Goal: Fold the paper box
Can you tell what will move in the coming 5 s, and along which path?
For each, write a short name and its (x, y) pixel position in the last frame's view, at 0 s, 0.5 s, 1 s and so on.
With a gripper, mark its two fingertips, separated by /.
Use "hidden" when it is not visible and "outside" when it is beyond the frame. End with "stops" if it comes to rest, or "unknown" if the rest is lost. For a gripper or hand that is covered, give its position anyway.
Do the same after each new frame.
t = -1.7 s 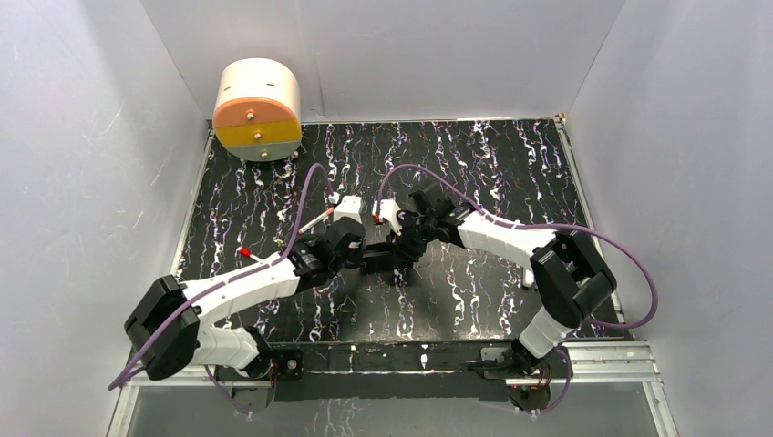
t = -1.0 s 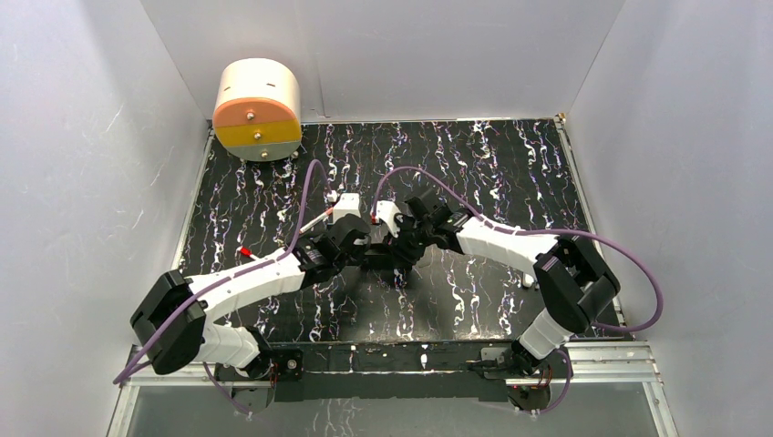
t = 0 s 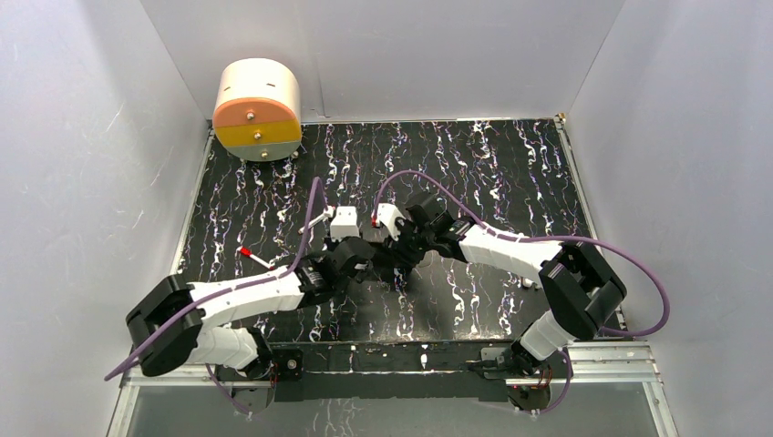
robot's left gripper: (354, 251)/(361, 251) (347, 238)/(362, 239) (355, 226)/(363, 228) (359, 228)/(364, 231) (364, 234)/(365, 235) (366, 234)/(366, 234) stops
robot's right gripper: (395, 259)/(399, 248) (395, 252)/(399, 243) (395, 254)/(399, 245) (394, 257)/(397, 248) (394, 258)/(397, 249) (395, 258)/(398, 249) (395, 259)/(398, 250) (395, 259)/(398, 250) (395, 259)/(398, 250) (395, 259)/(399, 248) (396, 243)/(413, 220)

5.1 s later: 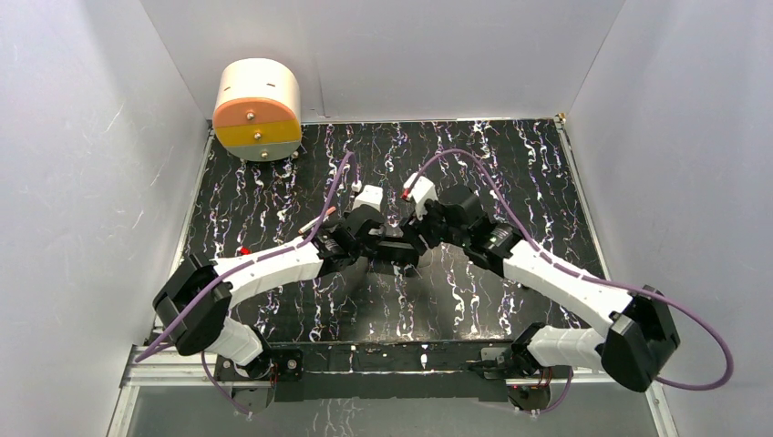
robot's right gripper: (403, 236)/(420, 216) (419, 246)/(429, 237) (421, 240)/(424, 237) (421, 239)/(421, 238) (418, 235)/(418, 235) (419, 236)/(419, 236) (420, 234)/(420, 234) (420, 236)/(420, 236) (420, 236)/(421, 236) (422, 237)/(422, 237) (418, 243)/(430, 238)

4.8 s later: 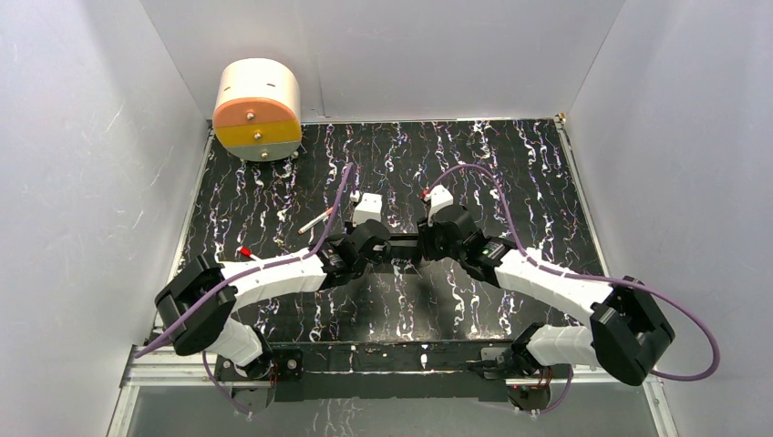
robot's left gripper: (372, 242)/(372, 242) (372, 242)/(372, 242) (372, 242)/(372, 242) (372, 242)/(372, 242) (372, 243)/(372, 243) (375, 245)/(375, 245) (375, 246)/(375, 246) (374, 247)/(374, 247) (374, 248)/(374, 248) (366, 249)/(375, 251) (363, 267)/(384, 272)
robot's right gripper: (418, 244)/(427, 240) (419, 237)/(430, 233) (419, 227)/(425, 226) (421, 233)/(422, 233) (426, 239)/(427, 239) (424, 236)/(437, 236) (423, 239)/(430, 240) (425, 245)/(427, 246) (425, 243)/(427, 243) stops

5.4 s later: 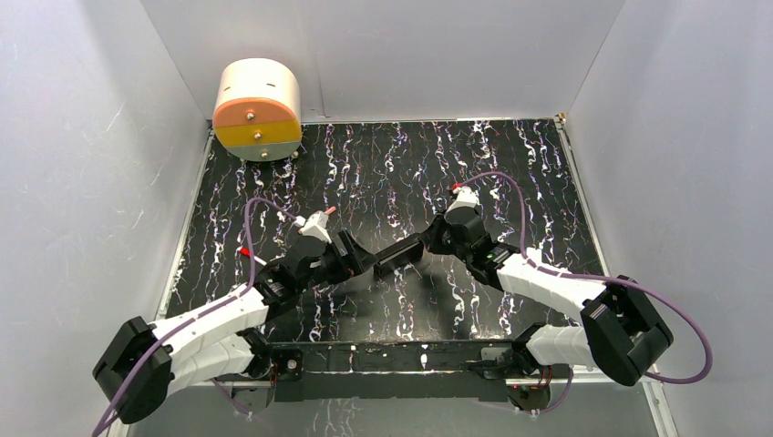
robot's left gripper: (358, 265)/(377, 259) (370, 261)/(379, 252) (378, 262)/(380, 259) (381, 258)/(383, 257) (381, 256)/(383, 255) (381, 255)/(383, 254) (381, 255)/(383, 254) (381, 255)/(382, 254) (375, 251)/(377, 250) (368, 256)/(369, 256) (352, 281)/(358, 281)
robot's right gripper: (423, 237)/(424, 237) (422, 236)/(423, 237) (422, 236)/(423, 236) (426, 239)/(433, 239) (432, 243)/(445, 244) (425, 237)/(441, 240) (433, 246)/(435, 247) (433, 243)/(434, 244) (425, 234)/(443, 232) (405, 264)/(424, 251) (404, 275)/(425, 259)

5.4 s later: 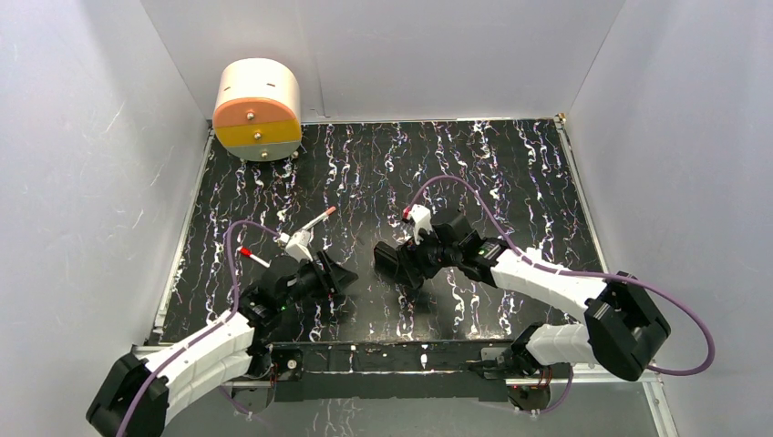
black paper box: (397, 263) (397, 263) (398, 265) (402, 267) (405, 269) (405, 270) (402, 269) (398, 268) (390, 268) (381, 267) (380, 269)
robot's left gripper: (346, 278)/(357, 275) (363, 267)/(375, 255) (372, 260)/(383, 246) (385, 254)/(387, 251) (379, 267)/(386, 258) (371, 270)/(376, 265) (385, 267)/(386, 266) (385, 265)/(386, 264) (368, 262)/(369, 262) (360, 267)/(362, 266) (335, 275)/(342, 272)
robot's right gripper: (395, 278)/(413, 261) (390, 270)/(407, 255) (388, 272)/(404, 257) (387, 270)/(402, 257) (394, 264)/(419, 254) (400, 263)/(426, 257) (400, 265)/(419, 262) (398, 261)/(412, 260) (382, 261)/(392, 262) (382, 259)/(394, 260) (383, 259)/(401, 258)

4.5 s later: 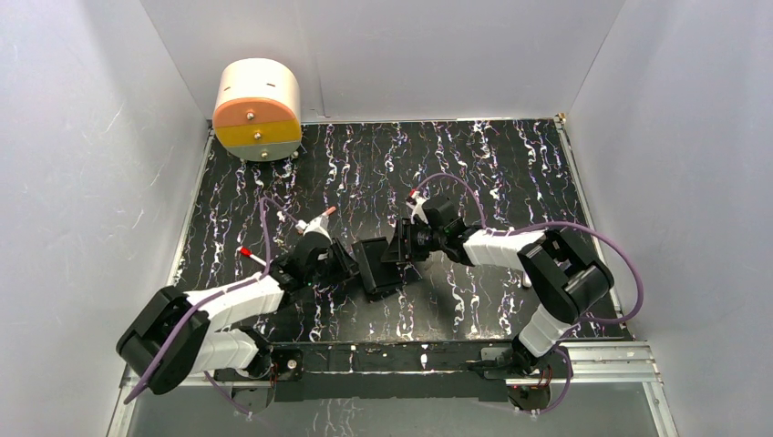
robot's left gripper: (359, 268)/(362, 267) (335, 275)/(343, 271) (359, 268)/(364, 265) (364, 270)/(369, 267) (368, 267)/(370, 265) (370, 269)/(372, 267) (392, 273)/(393, 273) (382, 259)/(387, 257) (354, 258)/(368, 253) (355, 251)/(369, 248) (364, 255)/(371, 253)
robot's right gripper: (382, 259)/(394, 259) (383, 259)/(401, 258) (384, 257)/(399, 256) (384, 259)/(394, 258) (383, 252)/(390, 252) (381, 248)/(388, 248) (373, 242)/(378, 239) (376, 248)/(387, 241) (392, 239)/(417, 226) (399, 279)/(417, 256) (397, 285)/(412, 260)

